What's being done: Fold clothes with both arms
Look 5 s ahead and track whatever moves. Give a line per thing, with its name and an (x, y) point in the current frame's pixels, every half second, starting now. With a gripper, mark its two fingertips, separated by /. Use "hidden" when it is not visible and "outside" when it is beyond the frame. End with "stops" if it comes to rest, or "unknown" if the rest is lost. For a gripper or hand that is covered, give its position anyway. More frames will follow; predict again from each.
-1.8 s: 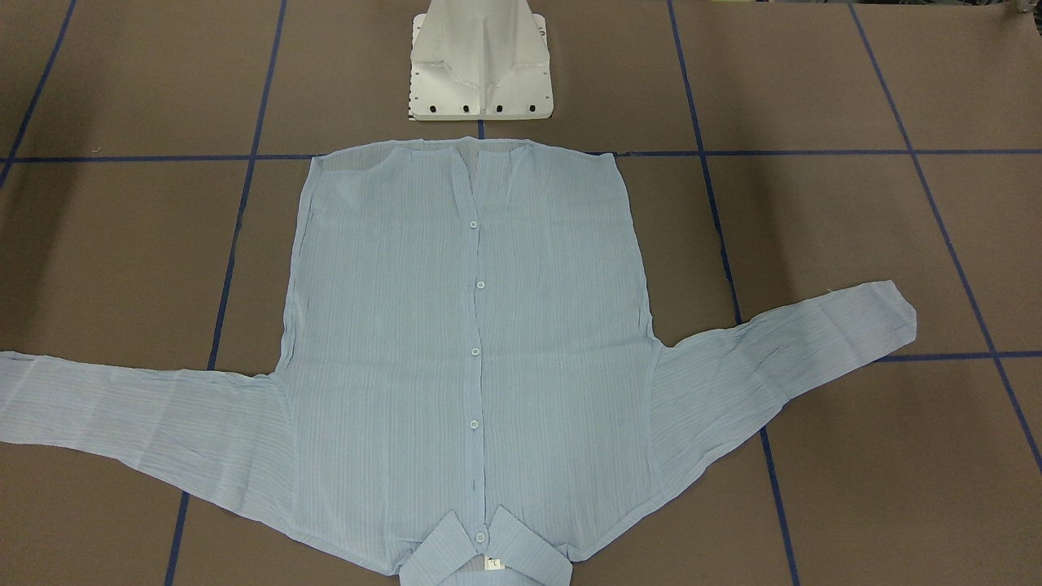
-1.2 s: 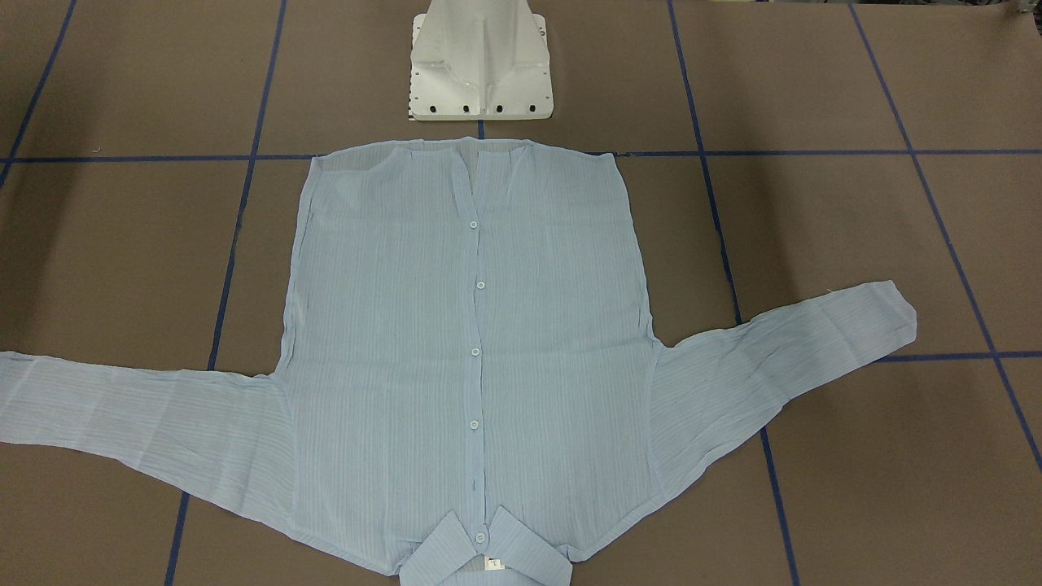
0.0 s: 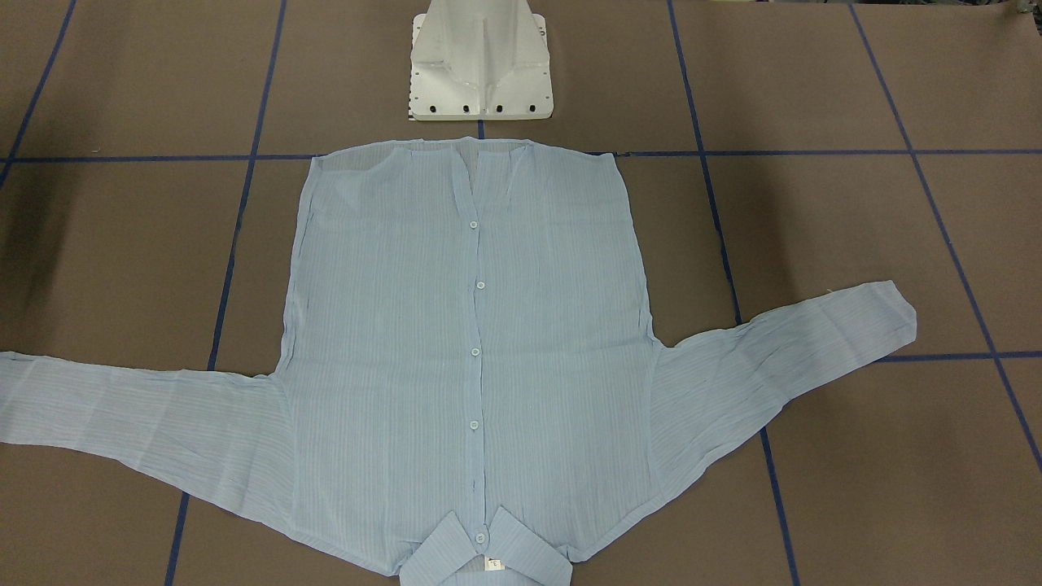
light blue button-up shirt: (467, 371) (467, 371) (467, 371) (467, 371) (467, 371) (467, 371) (467, 371) (467, 371) (478, 369) (492, 366) (502, 364)
robot's right gripper: outside outside outside (4, 358)/outside (5, 366)/outside outside outside outside (30, 388)/(28, 389) (198, 387)/(197, 388) (420, 332)/(418, 334)

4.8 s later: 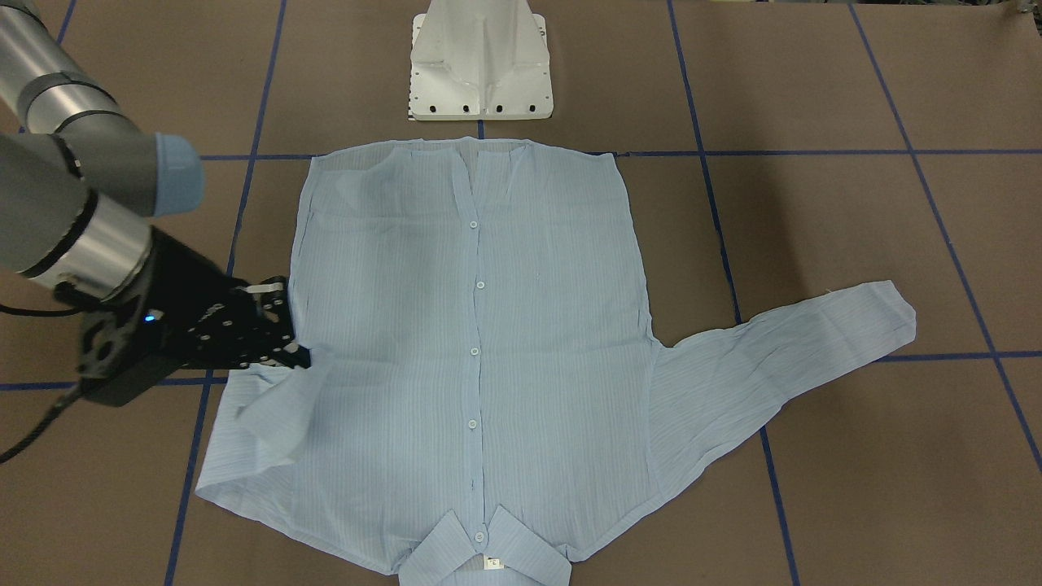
robot's left gripper: outside outside outside outside outside outside/(996, 291) (1008, 296)/(959, 298) (979, 298)/(930, 299) (939, 297)/(893, 297) (926, 303)/(890, 302) (920, 309)/(890, 309)
robot's right gripper: (353, 350)/(351, 351) (486, 331)/(484, 332) (562, 351)/(560, 352) (611, 321)/(580, 337) (603, 304)/(546, 326) (462, 314)/(398, 328) (314, 333)/(242, 351) (206, 341)/(131, 362) (174, 340)/(98, 361) stops

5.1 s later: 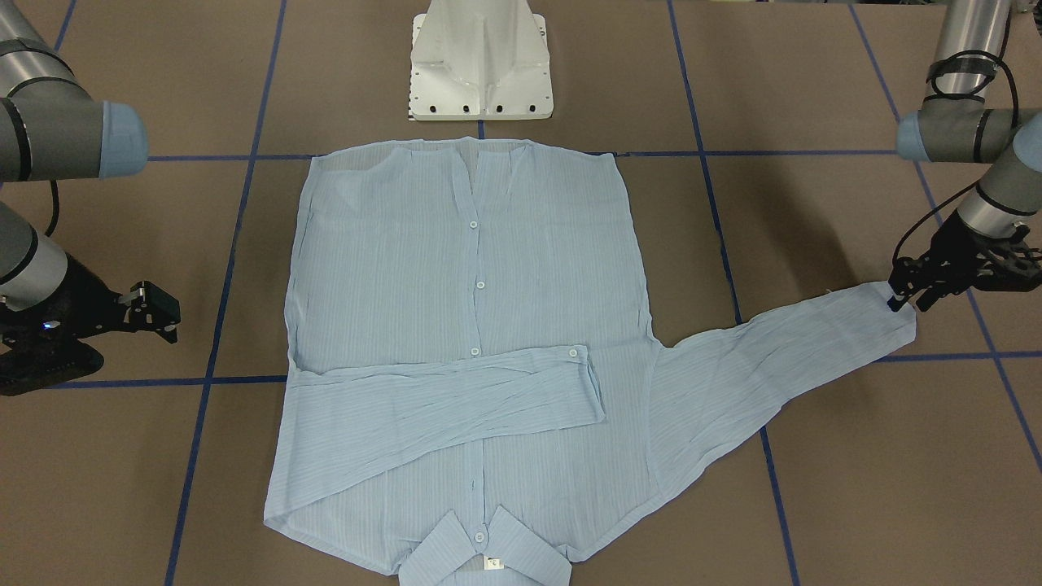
light blue button-up shirt: (511, 361) (511, 361) (511, 361) (511, 361) (511, 361) (506, 361) (500, 361) (486, 361) (472, 361) stops
robot's left gripper: (920, 309)/(890, 309) (914, 311)/(893, 311) (911, 313)/(893, 312) (907, 313)/(895, 313) (898, 312)/(898, 312) (871, 301)/(870, 301) (783, 300)/(783, 300) (651, 270)/(650, 270) (583, 274)/(583, 274) (501, 280)/(500, 280) (400, 330)/(400, 330)
robot's right gripper: (172, 338)/(96, 359) (171, 337)/(95, 359) (169, 337)/(93, 357) (168, 337)/(92, 357) (167, 337)/(91, 357) (150, 334)/(74, 352) (112, 320)/(35, 335) (83, 316)/(7, 331) (79, 316)/(3, 330) stops

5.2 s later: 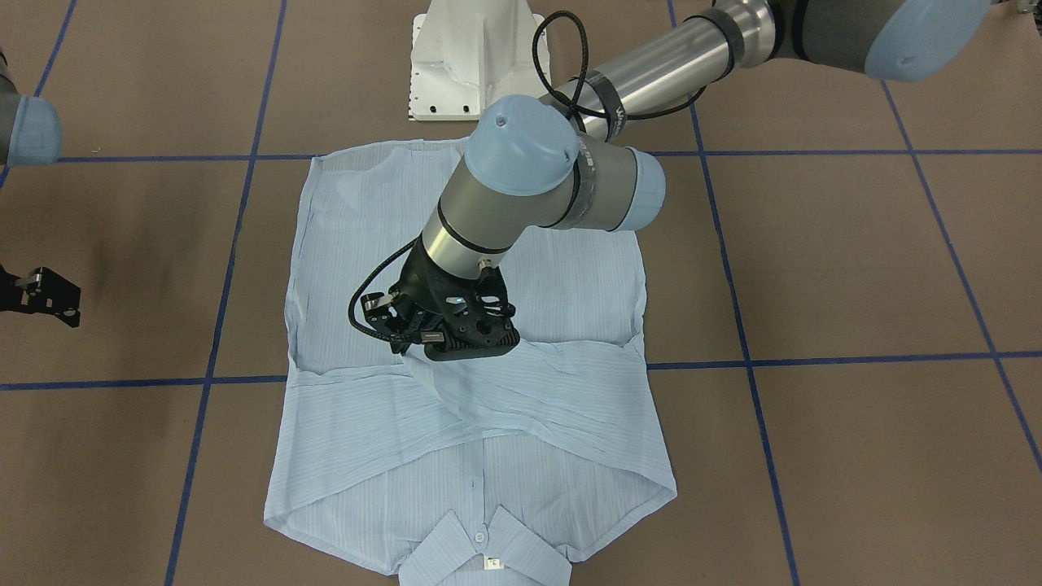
robot's left gripper: (395, 347)/(395, 347) (348, 311)/(346, 311) (386, 305)/(331, 304) (450, 298)/(392, 298) (558, 252)/(500, 246) (618, 207)/(561, 196) (622, 201)/(565, 190) (621, 201)/(564, 189) (621, 201)/(563, 189) (623, 202)/(566, 191) (650, 201)/(597, 199)
robot's right gripper: (74, 321)/outside (75, 325)/outside (77, 325)/(2, 337) (128, 321)/(62, 330) (226, 258)/(170, 265) (306, 195)/(255, 200) (325, 169)/(276, 173) (334, 171)/(302, 173) (324, 173)/(302, 174) (312, 172)/(312, 172) (321, 162)/(320, 162)

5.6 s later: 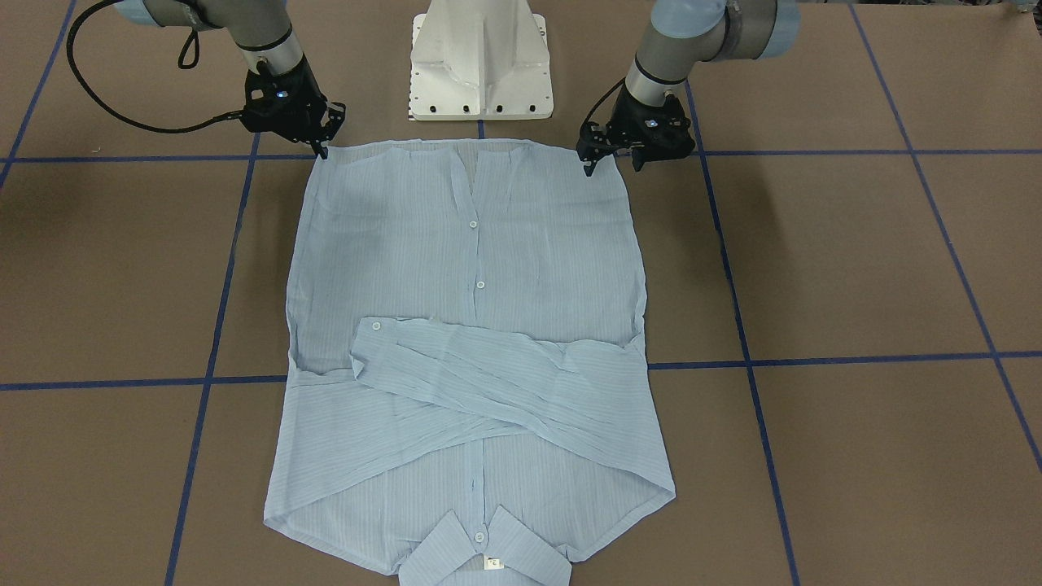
robot's left gripper: (624, 163)/(583, 167) (619, 163)/(586, 167) (618, 169)/(593, 172) (621, 175)/(601, 178) (608, 174)/(607, 174) (606, 171)/(605, 171) (609, 173)/(608, 173) (614, 176)/(613, 176) stops
robot's right gripper: (325, 157)/(324, 157) (325, 157)/(324, 157) (324, 158)/(324, 158) (324, 158)/(324, 158) (323, 159)/(323, 159) (319, 165)/(318, 165) (310, 173)/(310, 173) (306, 176)/(306, 176) (300, 179)/(300, 179) (296, 179)/(295, 179) (286, 183)/(286, 183)

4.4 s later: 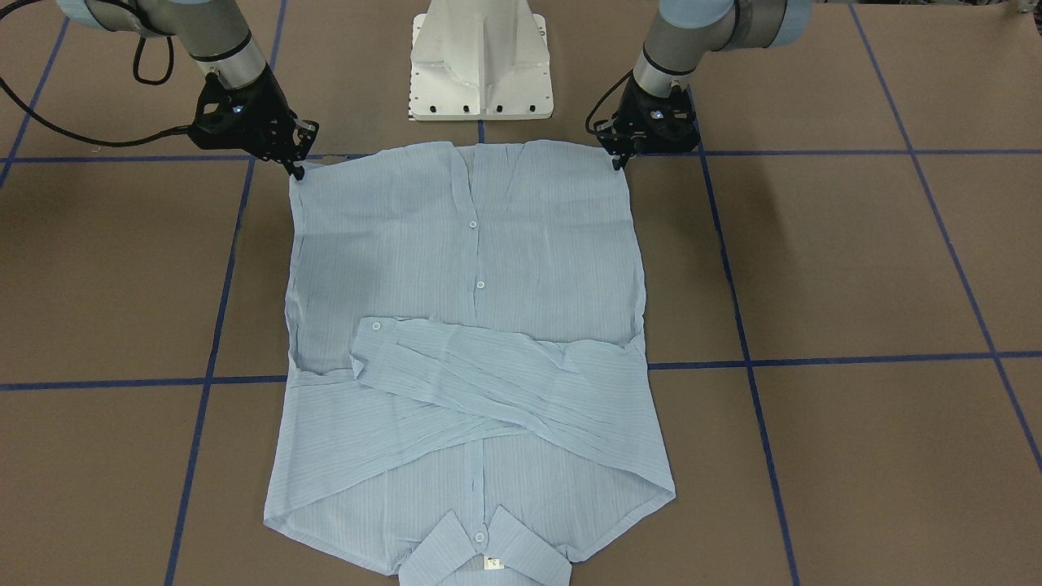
light blue button-up shirt: (471, 363) (471, 365) (471, 367) (471, 376) (471, 389) (471, 405) (471, 421) (470, 432) stops
robot's left gripper: (618, 171)/(618, 171) (621, 171)/(620, 171) (620, 171)/(619, 171) (637, 183)/(636, 183) (651, 219)/(650, 219) (666, 293)/(666, 293) (677, 377)/(677, 378) (680, 417)/(679, 417) (675, 449)/(674, 449) (682, 453)/(681, 453) (689, 451)/(689, 452)
robot's right gripper: (298, 178)/(297, 178) (288, 182)/(287, 182) (283, 187)/(283, 187) (281, 208)/(281, 208) (272, 253)/(272, 253) (262, 321)/(261, 321) (250, 397)/(250, 397) (263, 453)/(263, 453) (245, 475)/(244, 475) (249, 474)/(248, 474) (265, 472)/(264, 472)

